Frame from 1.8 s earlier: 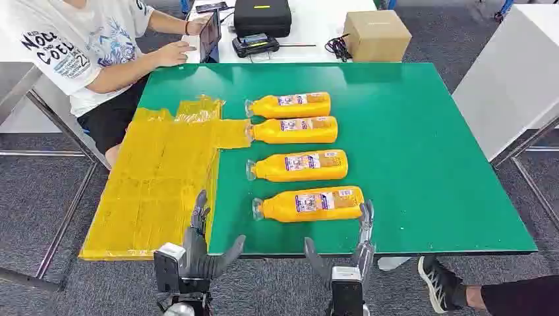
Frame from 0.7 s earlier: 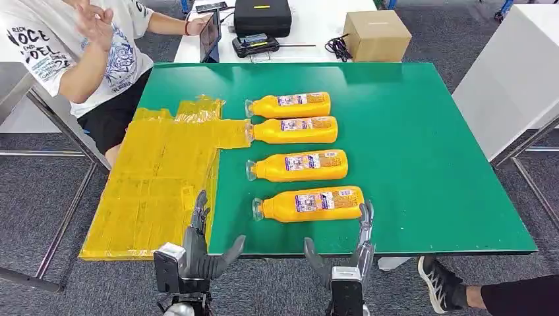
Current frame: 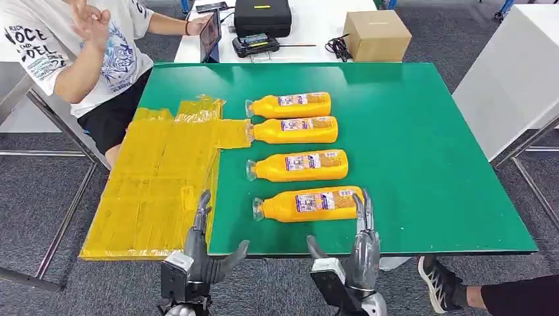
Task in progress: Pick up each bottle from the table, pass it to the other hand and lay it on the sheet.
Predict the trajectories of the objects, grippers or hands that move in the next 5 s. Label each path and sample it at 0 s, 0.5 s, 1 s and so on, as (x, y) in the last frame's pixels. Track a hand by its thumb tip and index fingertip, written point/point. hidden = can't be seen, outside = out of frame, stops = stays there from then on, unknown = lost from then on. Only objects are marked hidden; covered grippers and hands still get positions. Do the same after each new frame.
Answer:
orange bottle: (311, 204) (311, 204) (311, 204) (311, 204) (311, 204) (310, 203) (309, 198) (308, 194) stops
left robot hand: (246, 241)/(208, 191) (248, 242)/(211, 191) (250, 243)/(213, 192) (251, 243)/(216, 192) (252, 244)/(217, 193) (252, 244)/(220, 193) (254, 244)/(223, 193) (256, 245)/(227, 194) (257, 242)/(227, 193) stops
right robot hand: (310, 237)/(355, 195) (319, 232)/(358, 189) (326, 225)/(357, 184) (326, 219)/(347, 179) (320, 217)/(337, 172) (317, 214)/(328, 170) (317, 213)/(323, 168) (319, 211)/(321, 165) (323, 208)/(320, 162) stops
human hand on the left: (93, 15)/(87, 7) (96, 9)/(91, 3) (98, 6)/(93, 0) outside (133, 15)/(142, 19) (164, 40)/(171, 51) (167, 47)/(173, 56) stops

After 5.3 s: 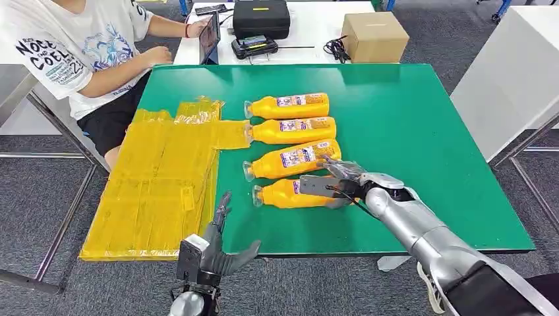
orange bottle: (308, 193) (308, 194) (308, 194) (308, 193) (308, 194) (309, 198) (309, 198) (305, 196) (305, 193) (305, 189) (262, 206)
left robot hand: (259, 241)/(229, 192) (259, 241)/(229, 193) (258, 242)/(228, 195) (257, 244)/(227, 196) (257, 245)/(227, 197) (257, 245)/(227, 197) (258, 245)/(227, 197) (257, 246)/(227, 197) (255, 246)/(233, 201) (253, 245)/(239, 206) (261, 244)/(243, 208)
right robot hand: (328, 205)/(320, 162) (328, 207)/(321, 164) (328, 209)/(320, 164) (327, 209)/(320, 166) (326, 212)/(318, 168) (325, 220)/(315, 177) (324, 219)/(315, 178) (320, 217)/(314, 180) (311, 216)/(318, 179) (301, 215)/(323, 178) (265, 237)/(282, 197)
human hand on the left: (165, 49)/(171, 58) (165, 50)/(172, 60) (165, 51)/(172, 60) (165, 51)/(172, 60) (165, 50)/(172, 60) (166, 48)/(173, 58) (166, 48)/(173, 58) (166, 47)/(172, 57) (164, 45)/(171, 55) (162, 42)/(169, 53) (156, 30)/(164, 34)

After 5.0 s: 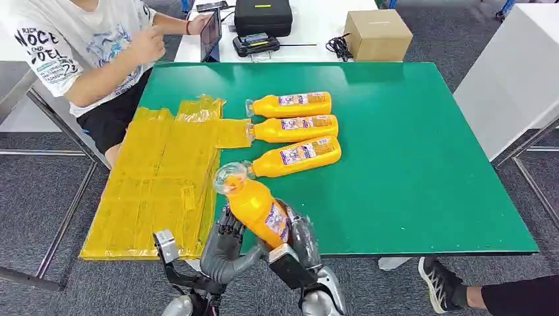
orange bottle: (257, 209) (249, 207) (241, 211) (225, 228) (218, 233) (214, 234) (210, 227) (197, 209) (171, 187) (146, 174) (137, 187)
orange bottle: (294, 157) (300, 165) (317, 198) (317, 201) stops
left robot hand: (262, 244)/(243, 208) (254, 239)/(238, 203) (247, 239)/(230, 202) (243, 239)/(226, 200) (237, 237)/(223, 204) (231, 237)/(223, 211) (227, 228)/(218, 202) (215, 209)/(207, 184) (188, 194)/(192, 165) (162, 186)/(176, 157) (152, 199)/(166, 171)
right robot hand: (261, 240)/(277, 200) (254, 239)/(271, 200) (249, 243)/(265, 205) (239, 256)/(251, 218) (232, 259)/(234, 219) (228, 260)/(227, 218) (231, 255)/(237, 207) (244, 241)/(265, 184) (269, 229)/(292, 170) (279, 221)/(306, 159) (250, 224)/(286, 163)
human hand on the left: (155, 29)/(163, 31) (262, 165)/(270, 172) (273, 193)/(281, 206) (270, 189)/(275, 201) (199, 116)/(205, 123) (109, 36)/(119, 34) (116, 48)/(125, 52) (119, 60)/(129, 65) (124, 104)/(125, 114) (127, 141)/(121, 157) (124, 146)/(116, 167)

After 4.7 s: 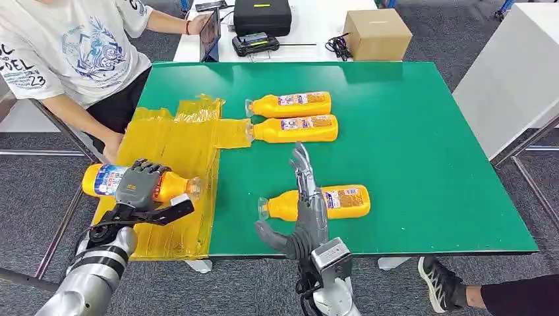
orange bottle: (140, 184) (135, 189) (139, 188) (141, 188) (141, 189) (150, 153) (163, 112) (169, 104) stops
left robot hand: (155, 196)/(170, 169) (150, 201)/(163, 173) (156, 201)/(165, 166) (162, 201)/(166, 164) (151, 182)/(140, 147) (128, 165)/(105, 133) (131, 173)/(97, 143) (163, 192)/(116, 162) (175, 195)/(127, 161) (184, 193)/(140, 158) (191, 191)/(149, 155)
right robot hand: (258, 224)/(292, 161) (245, 223)/(282, 164) (240, 225)/(276, 167) (237, 224)/(271, 170) (234, 225)/(267, 174) (244, 225)/(268, 171) (274, 220)/(288, 160) (306, 215)/(318, 154) (312, 219)/(317, 163) (315, 221)/(312, 172) (321, 220)/(315, 173)
human hand on the left: (125, 142)/(117, 162) (123, 148)/(115, 169) (123, 148)/(115, 169) (123, 149)/(114, 169) (111, 150)/(93, 169) (117, 127)/(102, 146) (133, 98)/(129, 122) (133, 111)/(127, 139) (126, 141)/(116, 167) stops

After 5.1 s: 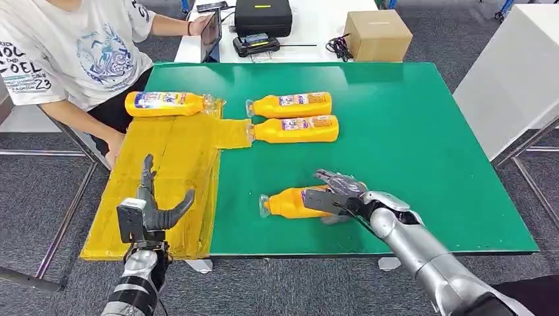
orange bottle: (316, 202) (315, 197) (315, 200) (310, 199) (293, 186) (318, 159) (317, 164) (268, 202) (248, 205) (237, 207) (228, 210)
left robot hand: (192, 190)/(150, 155) (196, 191)/(155, 157) (198, 191)/(158, 158) (199, 193)/(159, 160) (194, 198)/(153, 164) (189, 198)/(147, 166) (202, 200)/(169, 165) (245, 214)/(235, 167) (251, 221)/(239, 167) (248, 219)/(235, 170) (242, 217)/(233, 182)
right robot hand: (321, 220)/(315, 174) (330, 210)/(314, 172) (330, 210)/(318, 177) (325, 211)/(313, 177) (309, 209)/(306, 173) (323, 186)/(340, 151) (320, 194)/(340, 159) (276, 229)/(288, 193) (258, 233)/(269, 198) (248, 235)/(257, 198) (240, 238)/(246, 200)

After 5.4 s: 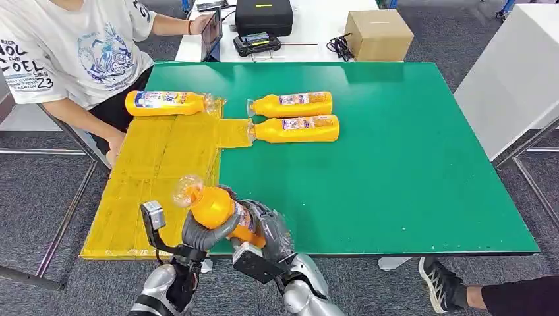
orange bottle: (221, 213) (208, 199) (181, 170) (152, 154) (143, 176) (147, 188) (152, 189) (156, 188) (158, 187) (157, 183) (157, 179)
orange bottle: (294, 129) (294, 129) (294, 129) (294, 129) (294, 129) (301, 138) (309, 161) (316, 188) (320, 205) stops
left robot hand: (238, 216)/(231, 191) (230, 199)/(217, 176) (199, 177)/(189, 147) (165, 170)/(171, 135) (159, 188)/(172, 162) (165, 200)/(177, 171) (173, 200)/(183, 169) (183, 198)/(188, 166) (185, 191)/(186, 161) (135, 169)/(118, 139) (89, 153)/(55, 120)
right robot hand: (234, 240)/(238, 202) (230, 246)/(242, 189) (257, 237)/(271, 167) (288, 230)/(299, 145) (260, 227)/(293, 150) (239, 227)/(282, 154) (235, 227)/(276, 156) (234, 226)/(272, 158) (232, 227)/(269, 161) (238, 222)/(269, 159) (245, 216)/(271, 154)
human hand on the left: (126, 141)/(114, 165) (126, 141)/(114, 165) (126, 141)/(114, 165) (126, 140)/(116, 164) (181, 109)/(186, 121) (252, 125)/(261, 134) (271, 144)/(279, 156) (265, 135)/(274, 148) (202, 95)/(212, 106) (138, 109)/(138, 123) (134, 157)/(123, 176)

